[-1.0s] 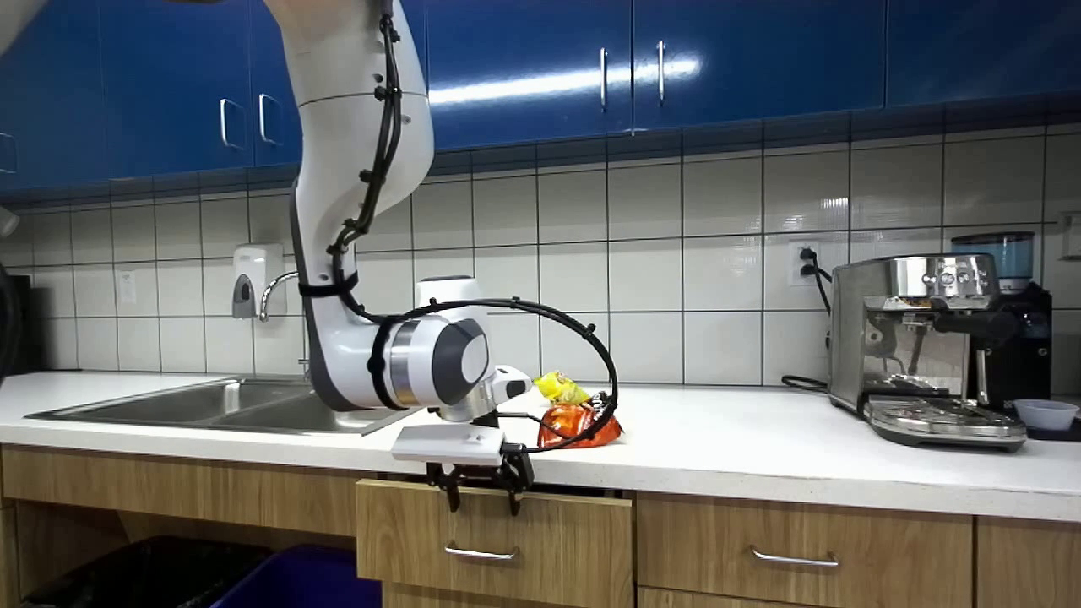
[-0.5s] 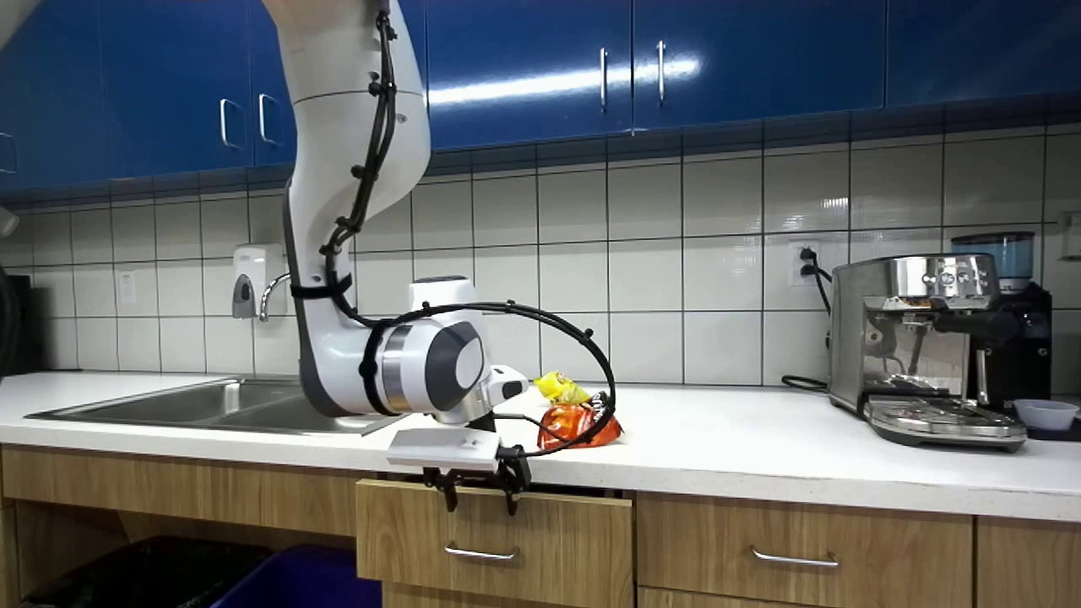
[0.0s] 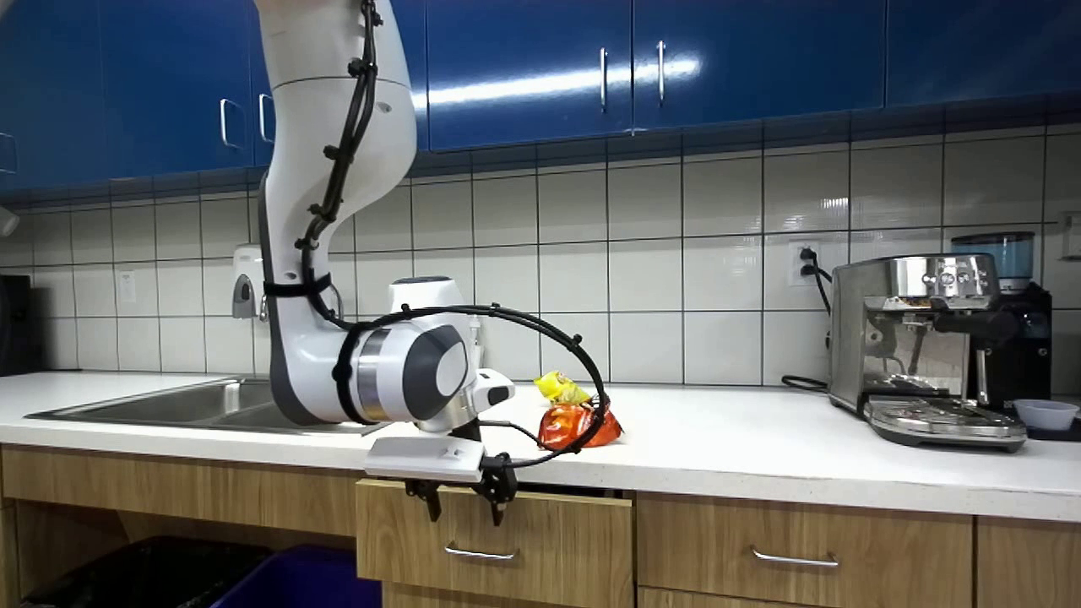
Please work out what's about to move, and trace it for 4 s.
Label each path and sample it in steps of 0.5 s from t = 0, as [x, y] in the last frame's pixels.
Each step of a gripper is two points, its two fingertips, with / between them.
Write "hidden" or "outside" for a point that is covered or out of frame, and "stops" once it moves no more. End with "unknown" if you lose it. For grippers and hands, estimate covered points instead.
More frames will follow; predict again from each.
gripper: [495, 519]/[437, 518] [480, 516]/[420, 515] [461, 502]/[399, 502] [448, 483]/[386, 480] [447, 461]/[385, 456] [448, 450]/[385, 442] [463, 451]/[400, 444] stops

